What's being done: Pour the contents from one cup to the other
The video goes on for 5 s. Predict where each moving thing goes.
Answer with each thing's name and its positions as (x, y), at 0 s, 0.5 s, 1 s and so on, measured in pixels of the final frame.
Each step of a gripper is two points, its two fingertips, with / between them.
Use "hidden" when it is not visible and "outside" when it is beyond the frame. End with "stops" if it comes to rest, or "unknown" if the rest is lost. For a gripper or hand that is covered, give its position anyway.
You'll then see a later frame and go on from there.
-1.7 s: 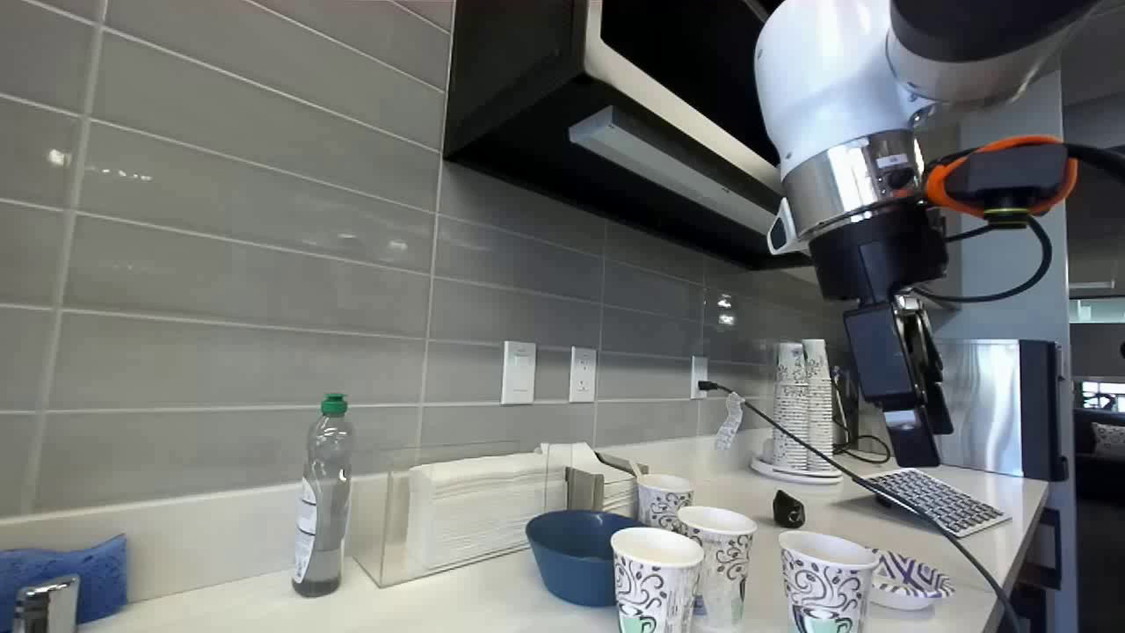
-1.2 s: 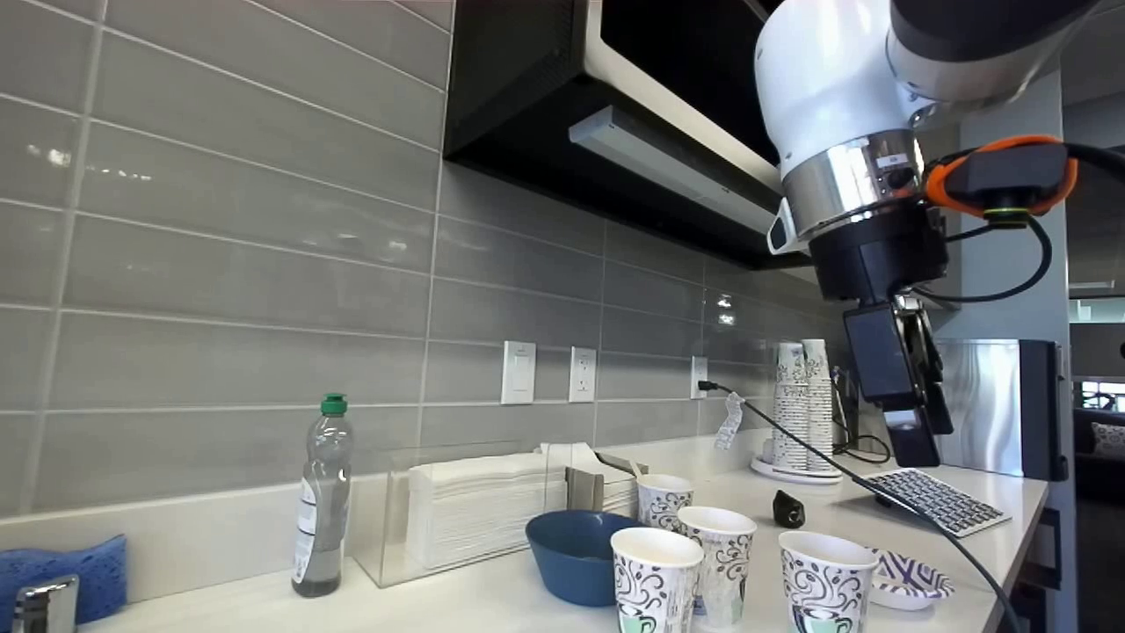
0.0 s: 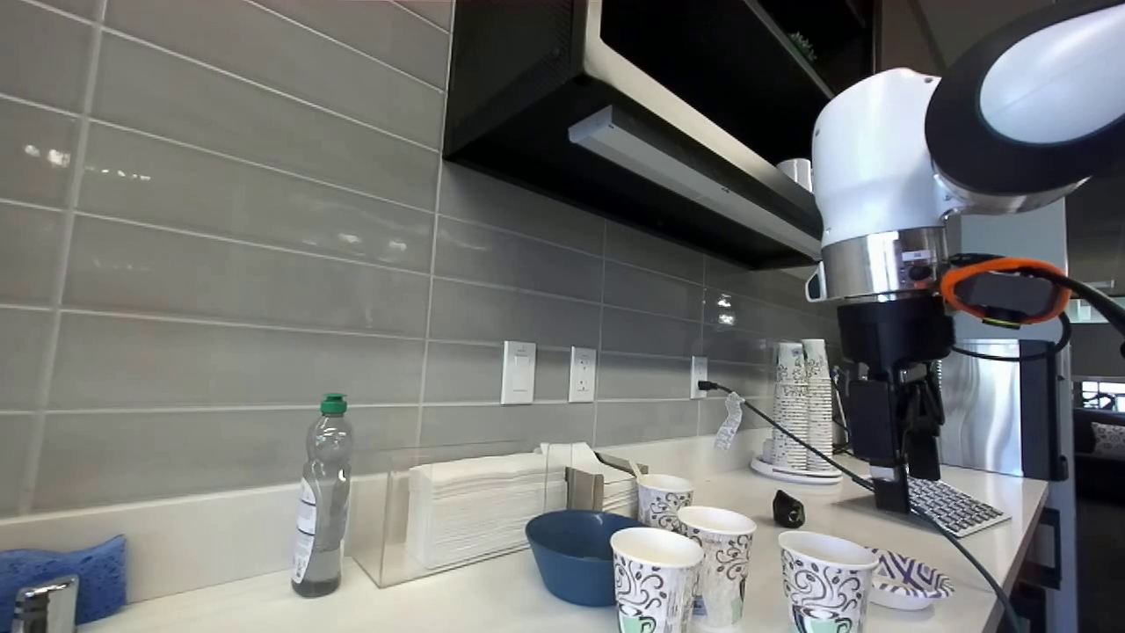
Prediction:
patterned paper cup: (826, 598) (826, 598) (826, 598) (826, 598) (826, 598) (827, 593) (828, 561) (828, 507) (828, 462) (809, 442) (788, 418)
gripper: (924, 477)/(893, 507) (908, 488)/(870, 512) (898, 508)/(858, 533) (866, 517)/(827, 539) (853, 537)/(826, 553) (849, 559)/(842, 565) (837, 530)/(836, 531) (844, 456)/(843, 457) (839, 424)/(838, 425) (820, 394)/(819, 395) (789, 378)/(788, 379)

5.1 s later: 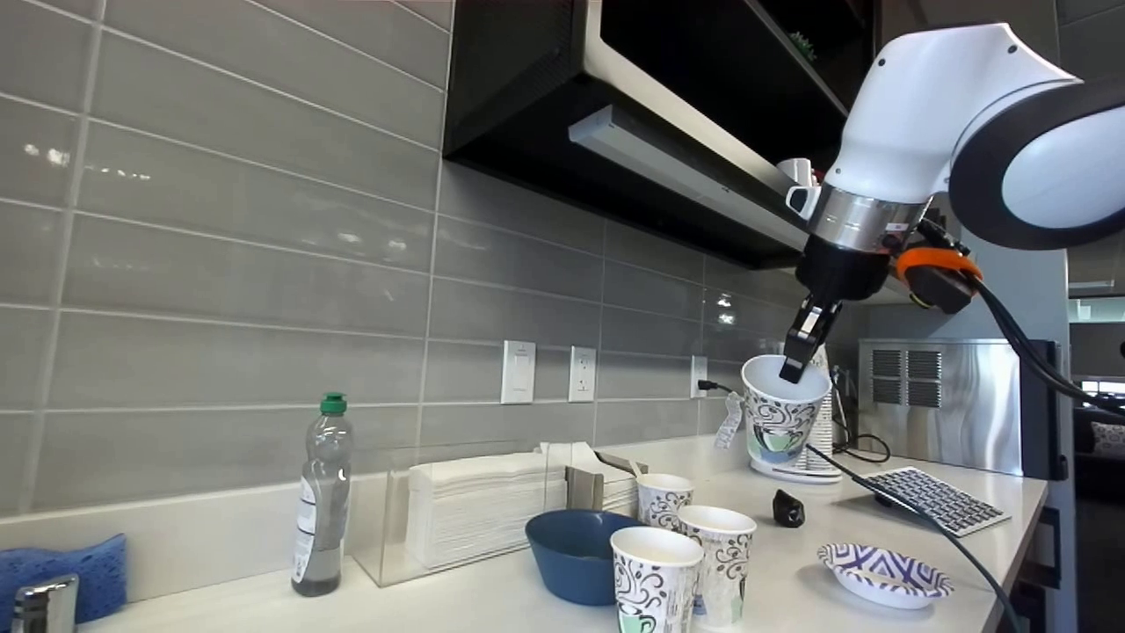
patterned paper cup: (782, 411) (784, 424) (761, 426) (746, 437) (775, 443) (769, 435) (767, 432) (764, 436) (758, 445) (753, 452) (751, 453)
gripper: (789, 377)/(789, 379) (791, 388)/(790, 390) (762, 386)/(762, 388) (741, 398)/(740, 400) (767, 404)/(767, 406) (762, 387)/(762, 389) (757, 390)/(757, 392) (755, 400)/(755, 402) (744, 410)/(744, 413) (740, 418)/(740, 420) (735, 418)/(735, 421)

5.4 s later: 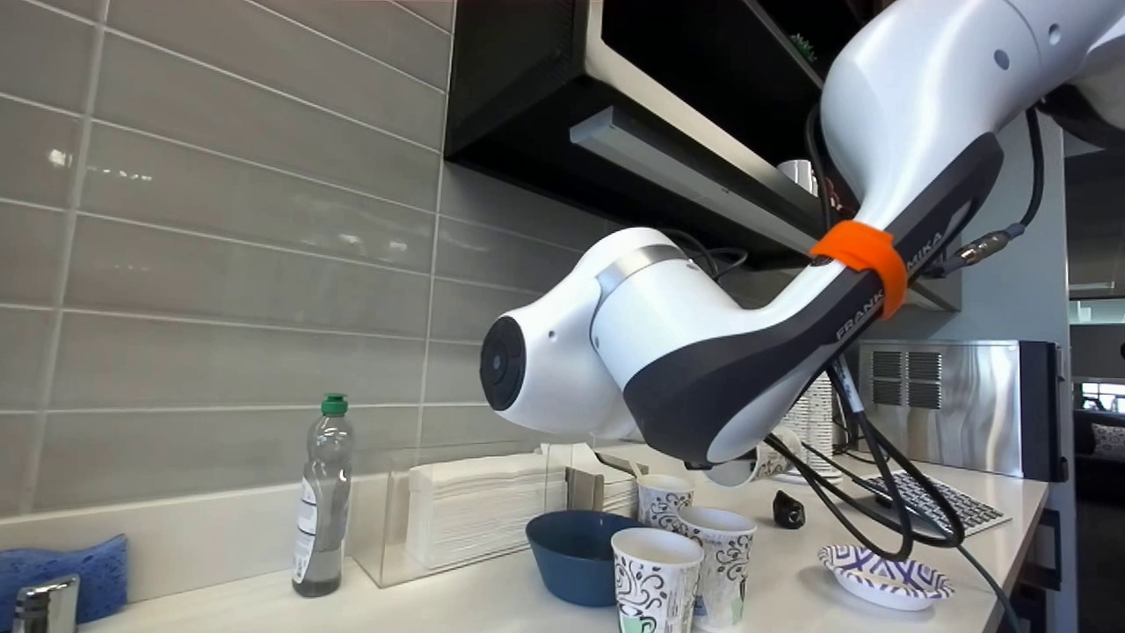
gripper: (729, 416)/(729, 419) (730, 414)/(730, 417) (727, 408)/(727, 411) (717, 407)/(718, 410) (711, 409)/(712, 411) (712, 407)/(713, 409) (714, 401)/(715, 404) (699, 387)/(700, 389) (674, 384)/(675, 387) (673, 385)/(673, 387) (662, 396)/(663, 399)

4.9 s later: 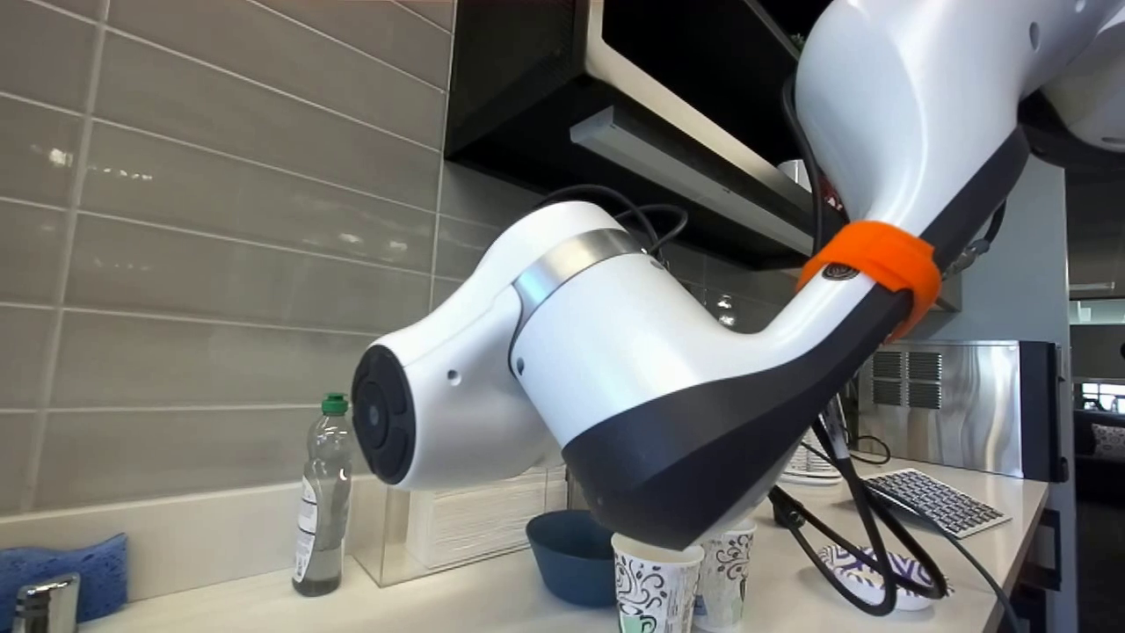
patterned paper cup: hidden hidden (700, 418) (701, 417) (702, 409) (704, 403) (706, 401) (704, 398) (740, 397) (778, 414) (812, 446)
gripper: (667, 394)/(668, 397) (653, 398)/(654, 401) (655, 409)/(656, 412) (658, 409)/(659, 413) (663, 407)/(665, 410) (663, 388)/(665, 391) (661, 386)/(663, 389) (674, 370)/(675, 372) (720, 354)/(720, 357) (731, 358)/(731, 361) (796, 393)/(795, 397)

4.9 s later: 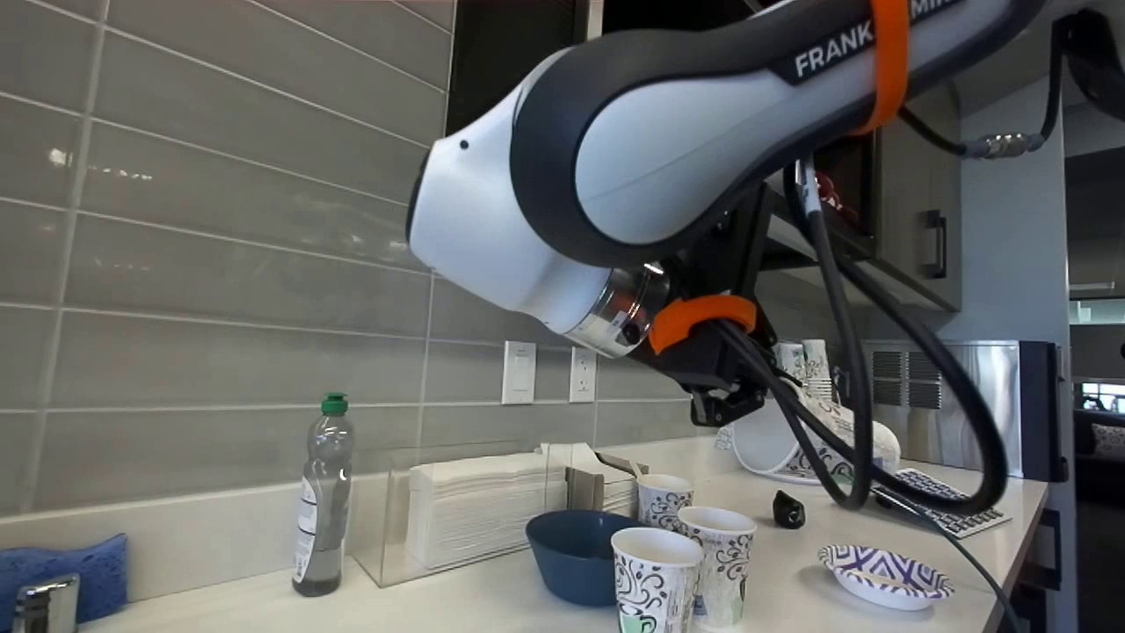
patterned paper cup: (809, 434) (834, 518) (850, 541) (873, 596) (899, 631) (879, 631) (860, 631) (860, 631) (862, 630) (827, 609) (804, 599)
gripper: (789, 387)/(788, 390) (825, 454)/(823, 458) (840, 466)/(838, 469) (874, 534)/(871, 537) (932, 576)/(928, 579) (927, 585)/(923, 587) (894, 592)/(889, 594) (917, 630)/(912, 630) (914, 614)/(908, 613) (872, 578)/(867, 577) (853, 581)/(848, 580)

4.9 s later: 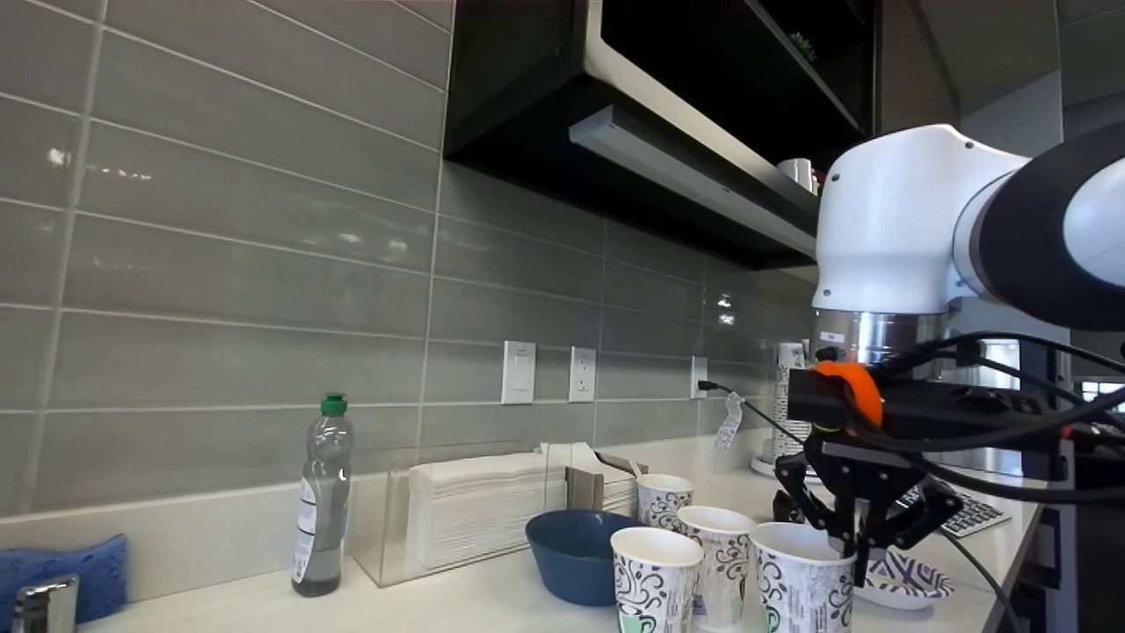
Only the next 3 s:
patterned paper cup: (802, 594) (811, 611) (825, 625) (832, 630) stops
gripper: (852, 577)/(847, 576) (859, 592)/(854, 591) (876, 610)/(850, 605) (924, 599)/(830, 582) (1036, 531)/(895, 522) (973, 430)/(856, 432) (886, 401)/(802, 409)

